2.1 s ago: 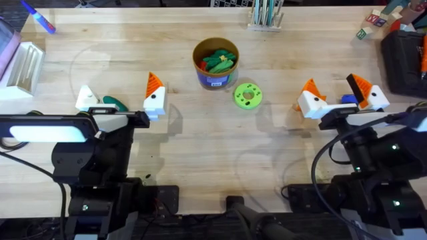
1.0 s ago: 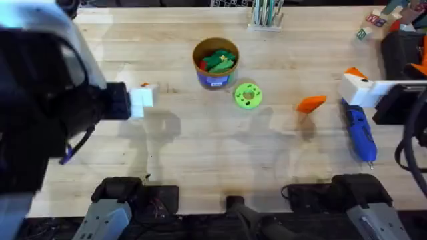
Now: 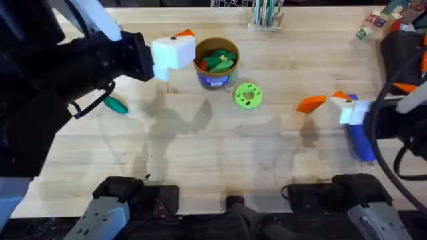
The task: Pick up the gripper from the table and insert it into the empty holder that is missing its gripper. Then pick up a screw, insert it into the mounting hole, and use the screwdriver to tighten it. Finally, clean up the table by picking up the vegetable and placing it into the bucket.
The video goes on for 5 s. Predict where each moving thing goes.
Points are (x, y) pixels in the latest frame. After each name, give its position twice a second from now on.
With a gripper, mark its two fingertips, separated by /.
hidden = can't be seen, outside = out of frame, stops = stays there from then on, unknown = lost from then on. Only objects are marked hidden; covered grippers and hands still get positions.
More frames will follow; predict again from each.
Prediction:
left gripper: (125, 15)/(190, 29) (130, 17)/(198, 35) (131, 43)/(210, 78) (153, 81)/(211, 103) (156, 83)/(211, 105) (156, 84)/(211, 105) (156, 84)/(211, 105) (163, 87)/(217, 114) (176, 92)/(224, 129) (181, 95)/(227, 136) (181, 95)/(227, 137)
right gripper: (338, 91)/(392, 84) (329, 128)/(375, 121) (328, 133)/(374, 125) (328, 133)/(374, 125) (328, 133)/(374, 125) (328, 116)/(374, 108) (327, 95)/(374, 86) (317, 99)/(351, 89) (309, 108)/(329, 98) (309, 108)/(321, 100) (311, 105)/(317, 101)

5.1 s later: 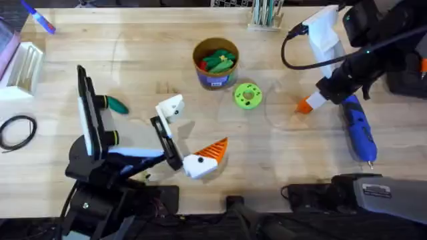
orange gripper finger: (310, 104) (312, 85) (250, 95) (219, 103) (201, 102) (198, 101) (197, 101) (191, 101) (185, 100) (186, 99) (183, 100)
left gripper: (181, 95)/(227, 137) (181, 95)/(227, 137) (181, 95)/(227, 137) (181, 95)/(227, 137) (181, 95)/(227, 137) (180, 94)/(226, 135) (180, 94)/(226, 136) (177, 92)/(225, 132) (173, 90)/(223, 127) (174, 90)/(223, 127) (185, 92)/(223, 127)
right gripper: (312, 104)/(316, 101) (315, 87)/(318, 83) (251, 97)/(252, 94) (225, 101)/(227, 105) (207, 99)/(210, 104) (205, 98)/(207, 103) (204, 97)/(206, 103) (198, 98)/(200, 104) (192, 96)/(195, 102) (192, 95)/(195, 101) (187, 95)/(191, 101)

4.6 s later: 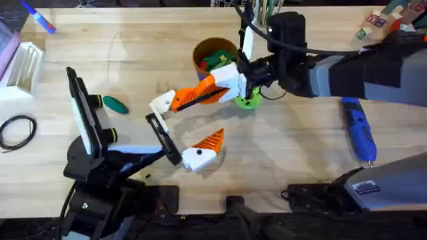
left gripper: (174, 91)/(223, 128) (187, 93)/(223, 126) (198, 94)/(222, 125) (200, 96)/(223, 128) (203, 99)/(225, 132) (206, 103)/(226, 136) stops
right gripper: (192, 95)/(195, 101) (185, 95)/(190, 101) (180, 95)/(185, 102) (183, 92)/(189, 102) (201, 88)/(206, 92) (219, 85)/(223, 83) (231, 92)/(235, 89) (241, 101)/(245, 98) (245, 100)/(249, 97) (245, 91)/(249, 89) (235, 81)/(238, 79)

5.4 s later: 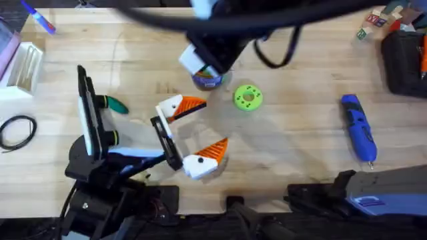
right gripper: (193, 69)/(197, 66) (173, 97)/(176, 95) (172, 99)/(175, 96) (173, 105)/(176, 103) (173, 106)/(176, 103) (173, 106)/(176, 104) stops

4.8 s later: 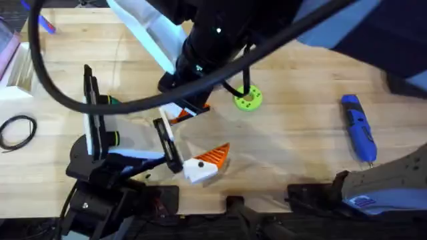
orange gripper finger: (189, 110) (189, 109) (188, 109) (188, 109) (188, 109) (188, 109) (188, 109) (188, 109) (188, 109) (191, 113) (196, 122)
small black screw: hidden hidden hidden hidden hidden hidden hidden (176, 107) (176, 107) (178, 112) (182, 121)
left gripper: (210, 107)/(230, 143) (209, 106)/(229, 141) (209, 105)/(229, 141) (209, 105)/(229, 141) (209, 105)/(229, 141) (209, 105)/(229, 141) (209, 105)/(229, 141) (209, 105)/(229, 141) (209, 105)/(229, 141) (211, 110)/(226, 136) (216, 117)/(220, 127)
right gripper: (175, 109)/(179, 106) (175, 108)/(178, 106) (174, 108)/(178, 105) (174, 108)/(178, 105) (174, 108)/(178, 106) (174, 110)/(179, 104) (176, 107)/(181, 94) (180, 94)/(186, 74) (210, 81)/(231, 58) (244, 108)/(271, 85) (257, 127)/(282, 104)

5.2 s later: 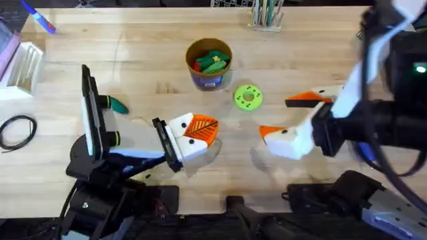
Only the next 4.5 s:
blue electric screwdriver: (359, 129) (359, 129) (359, 129) (359, 129) (358, 127) (356, 101) (293, 76) (216, 54) (181, 48) (175, 52)
right gripper: (259, 126)/(286, 102) (299, 105)/(320, 95) (339, 105)/(372, 99) (330, 120)/(368, 116) (342, 113)/(365, 114) (345, 86)/(361, 86) (280, 58)/(294, 51) (199, 31)/(212, 17) (163, 29)/(176, 11) (157, 43)/(170, 23)

